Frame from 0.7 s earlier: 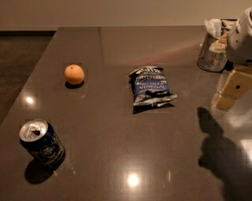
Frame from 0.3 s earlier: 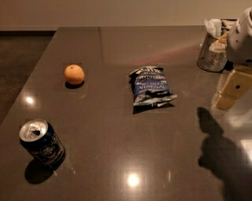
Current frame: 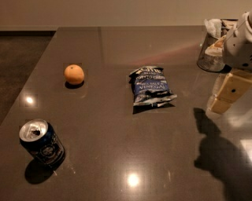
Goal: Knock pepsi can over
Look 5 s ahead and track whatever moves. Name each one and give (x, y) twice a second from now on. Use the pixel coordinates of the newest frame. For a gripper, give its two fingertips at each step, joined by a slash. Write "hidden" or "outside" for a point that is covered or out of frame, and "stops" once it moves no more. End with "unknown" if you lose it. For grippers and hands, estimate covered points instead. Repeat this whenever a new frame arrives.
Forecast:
robot gripper: (206, 52)/(210, 117) (183, 69)/(191, 135) (157, 80)/(169, 150) (152, 81)/(164, 153) (137, 87)/(146, 163) (118, 96)/(122, 175) (99, 105)/(97, 188) (81, 104)/(70, 189) (65, 105)/(48, 189) (52, 106)/(32, 189) (44, 106)/(21, 186)

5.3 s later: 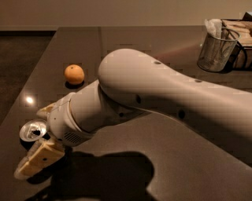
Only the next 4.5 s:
blue Pepsi can: (43, 143) (46, 142) (56, 136) (81, 121) (107, 107) (129, 100) (145, 109) (147, 119) (149, 126) (147, 130)
robot gripper: (37, 114)/(17, 177) (35, 120)/(22, 159) (46, 115)/(34, 151) (70, 101)/(63, 136) (94, 88)/(91, 122) (115, 82)/(116, 115) (129, 93)/(133, 124) (130, 103)/(136, 135) (130, 111)/(136, 144) (127, 118)/(133, 151)

